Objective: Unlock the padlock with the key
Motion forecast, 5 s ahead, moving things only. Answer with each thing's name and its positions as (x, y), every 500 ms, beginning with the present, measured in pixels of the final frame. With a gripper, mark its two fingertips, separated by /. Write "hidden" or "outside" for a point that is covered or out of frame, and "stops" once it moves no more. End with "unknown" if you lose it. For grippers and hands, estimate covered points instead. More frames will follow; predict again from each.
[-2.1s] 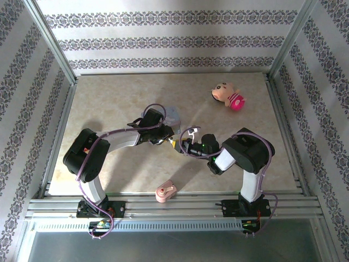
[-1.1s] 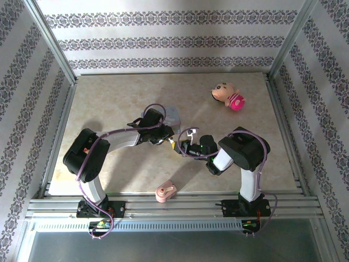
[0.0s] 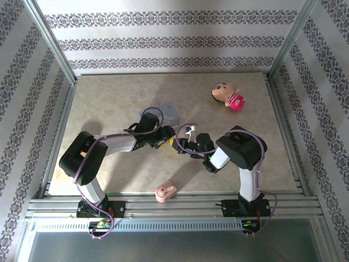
robot's left gripper: (166, 141)/(174, 135) (163, 137)/(170, 132) (165, 135)/(169, 133) (163, 136)/(167, 133) (163, 136)/(166, 134) (161, 140)/(166, 135) (164, 137)/(165, 135) (164, 136)/(165, 136) (164, 136)/(164, 135) (165, 138)/(166, 138) (167, 140)/(167, 139)

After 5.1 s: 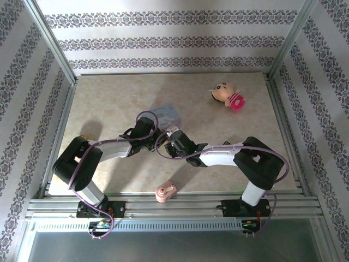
robot's left gripper: (167, 140)/(167, 139) (167, 140)/(168, 140) (167, 140)/(168, 139) (166, 138)/(167, 137) (165, 139)/(169, 135) (162, 139)/(172, 128) (154, 137)/(167, 128) (142, 129)/(157, 121) (138, 130)/(153, 122) (128, 124)/(144, 117) (125, 127)/(141, 119)
robot's right gripper: (168, 145)/(172, 142) (169, 143)/(170, 142) (169, 142)/(169, 142) (167, 140)/(167, 140) (168, 138)/(168, 138) (169, 136)/(169, 136) (169, 138)/(169, 138) (167, 139)/(167, 139) (168, 141)/(172, 141) (165, 138)/(171, 137) (162, 136)/(171, 135)

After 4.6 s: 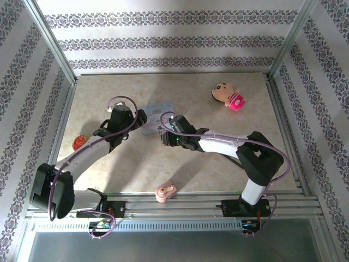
light blue tin box: (157, 118) (157, 118) (157, 118) (157, 118) (157, 118) (159, 118) (163, 120) stops
robot's left gripper: (125, 123)/(142, 115) (126, 128)/(142, 119) (130, 128)/(145, 120) (131, 128)/(146, 120) (131, 128)/(146, 121) (133, 127)/(147, 121) (138, 131)/(152, 126) stops

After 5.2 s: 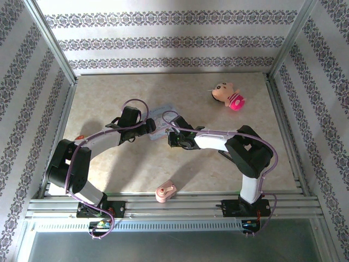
robot's right gripper: (171, 140)/(175, 140) (170, 140)/(173, 140) (171, 139)/(174, 139) (170, 137)/(174, 138) (170, 136)/(173, 137) (170, 135)/(173, 137) (170, 135)/(173, 136) (170, 135)/(173, 136) (170, 134)/(173, 135) (172, 132)/(175, 133) (173, 131)/(175, 133)

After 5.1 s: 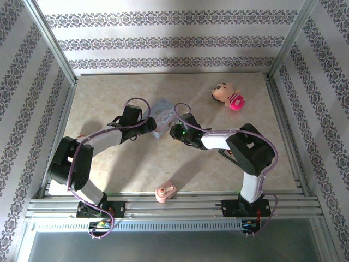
light blue tin box: (162, 118) (162, 118) (161, 117) (156, 116) (155, 117) (155, 117) (156, 116) (161, 114) stops
small padlock: hidden (177, 125) (179, 124) (183, 123) hidden hidden hidden (198, 137) stops
robot's left gripper: (140, 130)/(153, 125) (140, 129)/(153, 125) (141, 129)/(152, 125) (134, 126)/(144, 121) (128, 127)/(143, 120) (127, 127)/(143, 120) (132, 117)/(145, 111) (143, 108)/(154, 102) (139, 107)/(151, 99) (131, 111)/(143, 103) (124, 113)/(136, 103)
robot's right gripper: (173, 131)/(176, 132) (174, 127)/(176, 129) (176, 128)/(179, 130) (182, 129)/(185, 130) (197, 141)/(201, 141) (201, 135)/(205, 135) (199, 135)/(202, 135) (199, 136)/(203, 136) (198, 139)/(202, 139) (193, 137)/(203, 137) (190, 132)/(200, 133)

